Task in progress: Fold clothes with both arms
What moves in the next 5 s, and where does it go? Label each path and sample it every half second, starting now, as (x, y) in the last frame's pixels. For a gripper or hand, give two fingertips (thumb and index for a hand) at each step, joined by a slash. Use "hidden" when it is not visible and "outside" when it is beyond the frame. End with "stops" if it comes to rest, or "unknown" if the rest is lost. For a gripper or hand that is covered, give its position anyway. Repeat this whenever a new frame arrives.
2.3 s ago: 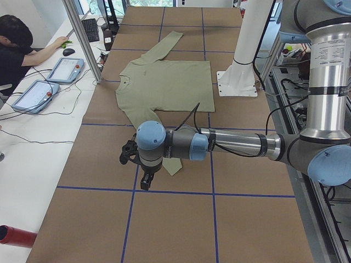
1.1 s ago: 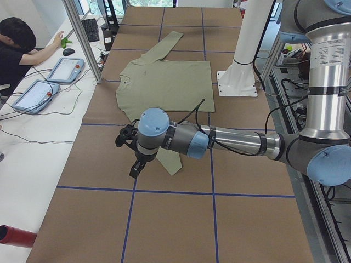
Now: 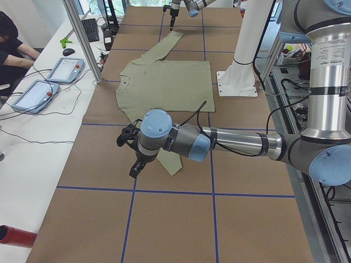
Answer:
human hand on the right: (35, 62)/(39, 62) (34, 63)/(38, 64) (33, 64)/(36, 66) (31, 68)/(34, 69) (30, 69)/(33, 70) (30, 68)/(33, 69) (29, 68)/(32, 67) (28, 66)/(32, 66) stops
robot's left gripper: (136, 174)/(148, 157) (136, 175)/(148, 158) (136, 176)/(148, 159) (137, 176)/(149, 159) (137, 177)/(149, 159) (137, 177)/(149, 160) (137, 179)/(149, 161) (137, 179)/(149, 161) (137, 180)/(148, 162) stops
robot's right gripper: (171, 30)/(172, 27) (171, 32)/(172, 28) (172, 33)/(173, 31) (171, 33)/(171, 33) (170, 31)/(170, 31) (166, 23)/(167, 23) (158, 26)/(159, 26) (143, 37)/(143, 37) (142, 63)/(142, 63) (146, 77)/(146, 77) (143, 80)/(143, 79)

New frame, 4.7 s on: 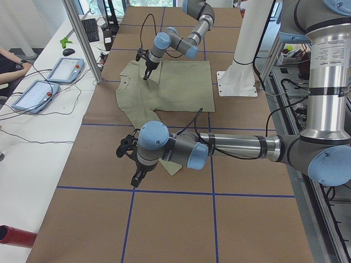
human hand on the left: (27, 66)/(31, 67) (27, 66)/(31, 67) (27, 66)/(31, 67) (27, 66)/(31, 67) (27, 66)/(31, 67) (27, 66)/(31, 67) (27, 66)/(31, 67) (23, 66)/(27, 69) (20, 66)/(23, 70) stops
human hand on the right: (26, 64)/(32, 64) (26, 64)/(32, 64) (26, 64)/(32, 64) (26, 64)/(32, 64) (26, 64)/(32, 64) (26, 64)/(32, 64) (26, 63)/(31, 63) (19, 60)/(24, 61) (12, 57)/(17, 58) (8, 54)/(13, 56) (8, 55)/(13, 57)
robot's left gripper: (137, 182)/(149, 164) (137, 182)/(148, 164) (122, 177)/(136, 160) (116, 175)/(129, 160) (142, 176)/(149, 159) (159, 175)/(163, 160) (166, 176)/(168, 163) (170, 179)/(172, 167) (170, 178)/(172, 166) stops
robot's right gripper: (144, 79)/(145, 79) (141, 82)/(143, 77) (134, 75)/(137, 67) (129, 55)/(131, 47) (136, 36)/(137, 30) (143, 29)/(144, 23) stops

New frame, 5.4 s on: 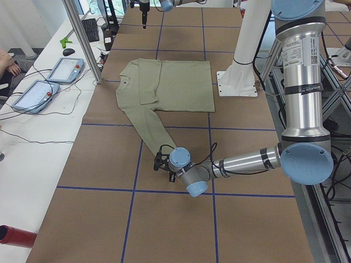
olive green long-sleeve shirt: (161, 94) (161, 94) (161, 93) (161, 92) (162, 90) (163, 88) stops
human hand on the right: (9, 55)/(13, 58) (9, 55)/(14, 59) (10, 56)/(14, 60) (10, 57)/(15, 60) (10, 57)/(15, 61) (11, 57)/(16, 61) (11, 57)/(16, 61) (13, 58)/(18, 62) (14, 59)/(19, 62) stops
robot's left gripper: (171, 176)/(173, 167) (172, 171)/(173, 169) (174, 160)/(174, 159) (168, 131)/(169, 131) (151, 88)/(151, 88) (143, 60)/(143, 59) (153, 57)/(153, 57) (157, 58)/(157, 58) (157, 60)/(157, 55) (156, 68)/(156, 58) (163, 82)/(164, 71)
robot's right gripper: (144, 28)/(145, 23) (144, 28)/(145, 23) (144, 29)/(145, 23) (144, 29)/(145, 23) (144, 28)/(145, 22) (145, 21)/(145, 16) (147, 17)/(147, 12) (148, 17)/(148, 12) (148, 17)/(148, 12) (150, 20)/(149, 15) (163, 30)/(165, 25)

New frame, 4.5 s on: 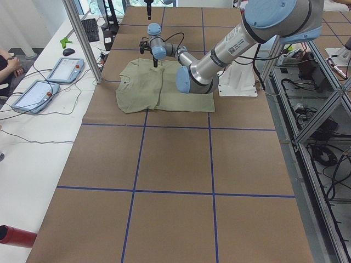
robot's left gripper: (156, 67)/(156, 57) (162, 81)/(163, 70) (176, 91)/(177, 78) (194, 98)/(193, 86) (207, 107)/(204, 96) (211, 111)/(208, 101) (214, 112)/(211, 102) (214, 112)/(211, 103) (213, 107)/(212, 102) (213, 103)/(213, 103) (212, 102)/(212, 102)
robot's right gripper: (149, 19)/(149, 14) (162, 30)/(163, 25) (181, 41)/(183, 37) (195, 50)/(198, 46) stops

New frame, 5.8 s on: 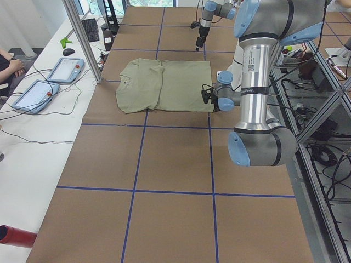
robot's left gripper: (214, 111)/(212, 104) (214, 112)/(212, 105) (214, 112)/(212, 105) (214, 111)/(212, 107) (213, 107)/(213, 106) (209, 96)/(209, 96) (206, 93)/(206, 93) stops
robot's right gripper: (197, 51)/(200, 48) (197, 51)/(200, 48) (197, 51)/(200, 48) (197, 51)/(200, 48) (197, 51)/(201, 48) (197, 52)/(203, 49) (201, 59)/(207, 56) (204, 63)/(209, 60) stops

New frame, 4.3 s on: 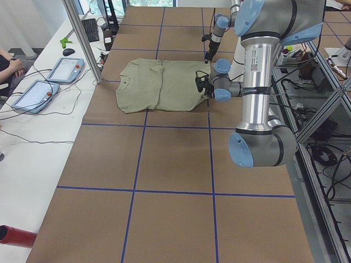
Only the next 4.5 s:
olive green long-sleeve shirt: (163, 85) (163, 85) (162, 84) (164, 82) (168, 79) (163, 81) (158, 84) stops
robot's left gripper: (205, 94)/(205, 94) (205, 94)/(205, 94) (205, 94)/(205, 94) (211, 86)/(211, 86) (216, 67)/(216, 67) (185, 71)/(185, 71) (153, 80)/(153, 80) (139, 95)/(139, 94) (137, 105)/(137, 105) (138, 106)/(138, 106)
robot's right gripper: (206, 63)/(210, 60) (206, 63)/(209, 61) (207, 62)/(207, 62) (209, 49)/(209, 49) (210, 32)/(210, 32) (192, 35)/(192, 34) (167, 38)/(167, 38) (148, 47)/(149, 47) (141, 54)/(141, 54) (142, 55)/(142, 55)

